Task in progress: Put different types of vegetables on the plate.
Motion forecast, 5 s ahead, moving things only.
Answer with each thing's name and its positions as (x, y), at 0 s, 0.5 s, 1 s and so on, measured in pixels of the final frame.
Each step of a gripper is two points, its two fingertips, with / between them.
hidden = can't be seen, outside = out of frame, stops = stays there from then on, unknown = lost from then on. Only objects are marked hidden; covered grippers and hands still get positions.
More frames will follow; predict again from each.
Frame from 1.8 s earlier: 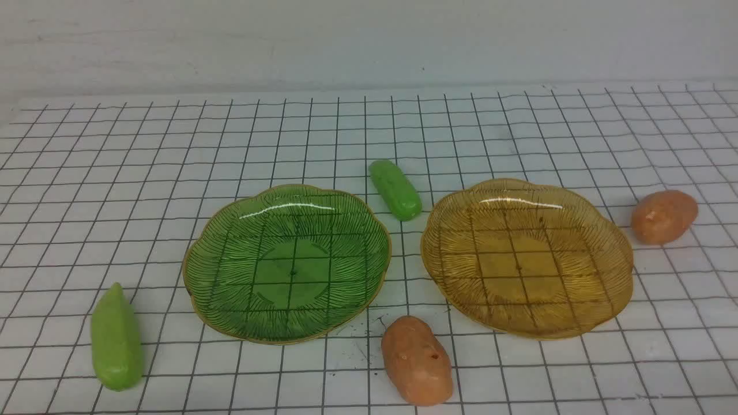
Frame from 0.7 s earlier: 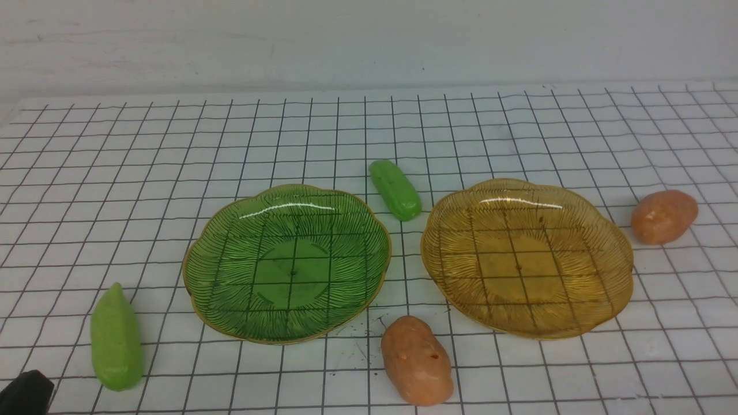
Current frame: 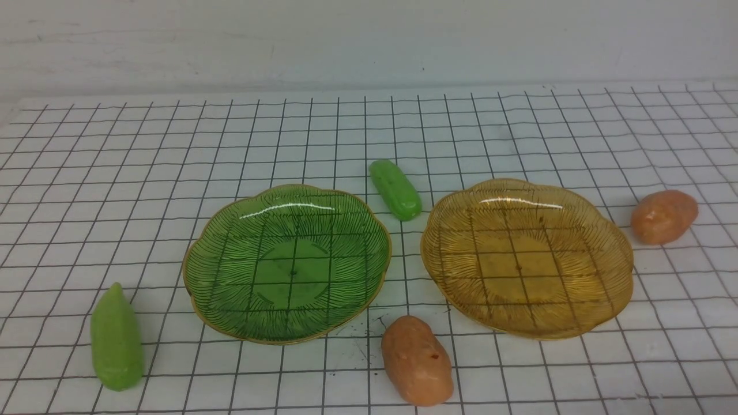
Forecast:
pointed green gourd: (116, 339) (116, 339) (116, 339) (126, 317) (150, 261) (197, 240) (264, 269) stops
brown potato: (416, 360) (416, 360) (416, 360) (416, 360) (416, 360) (416, 360) (416, 360) (429, 365) (537, 283) (556, 246) (513, 239)
robot's left gripper: outside (87, 382)/(87, 382) (73, 299)/(74, 299) (79, 324)/(136, 310) (100, 331)/(136, 321) (232, 211)/(265, 209) (254, 254)/(287, 257) (265, 200)/(293, 198) (365, 133)/(370, 133) (385, 177)/(429, 179) (384, 189)/(423, 191)
robot's right gripper: outside outside outside (675, 401)/(675, 401) (673, 382)/(673, 382) (543, 325)/(544, 325) (437, 345)/(471, 337) (409, 364)/(448, 356) (510, 270)/(553, 260) (552, 251)/(598, 254) (576, 185)/(634, 186)

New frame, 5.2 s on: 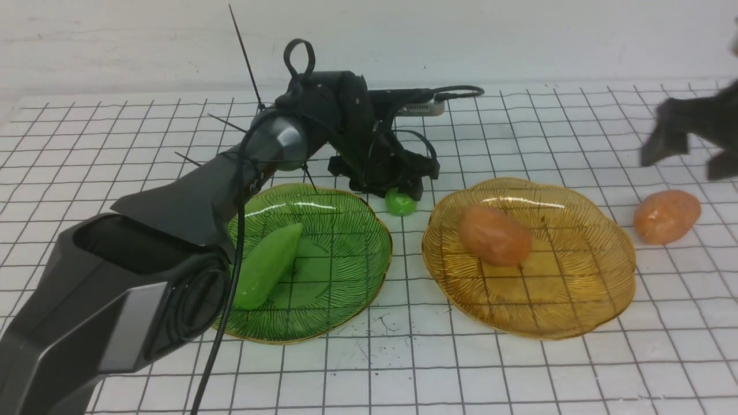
green cucumber: (393, 188) (354, 177) (279, 169) (213, 239) (288, 247) (311, 266) stops
brown potato: (496, 235) (496, 254) (495, 255) (504, 254) stops
brown potato: (664, 217) (664, 217) (664, 217) (657, 189) (605, 217) (584, 253) (588, 262) stops
robot's left gripper: (392, 193)/(419, 195) (354, 122)/(383, 132) (268, 167)/(302, 182) (175, 256)/(212, 263) (295, 237)/(325, 247) (295, 258)/(343, 275) (272, 214)/(275, 215) (163, 181)/(163, 181) (88, 312)/(88, 312) (68, 323)/(68, 323) (65, 319)/(65, 319)
robot's right gripper: (649, 161)/(709, 174) (689, 186)/(737, 216) (664, 193)/(703, 226) (664, 180)/(682, 195) (594, 188)/(617, 192) (591, 239)/(638, 240) outside outside outside stops

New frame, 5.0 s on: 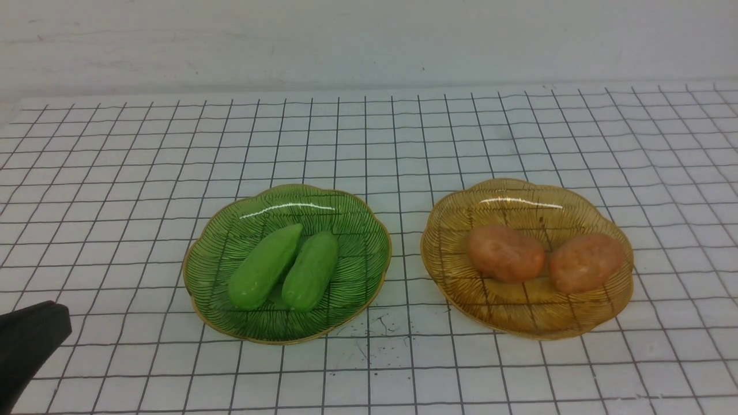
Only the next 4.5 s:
robot's left gripper: (65, 319)/(65, 319) (60, 404)/(60, 404) outside outside stops

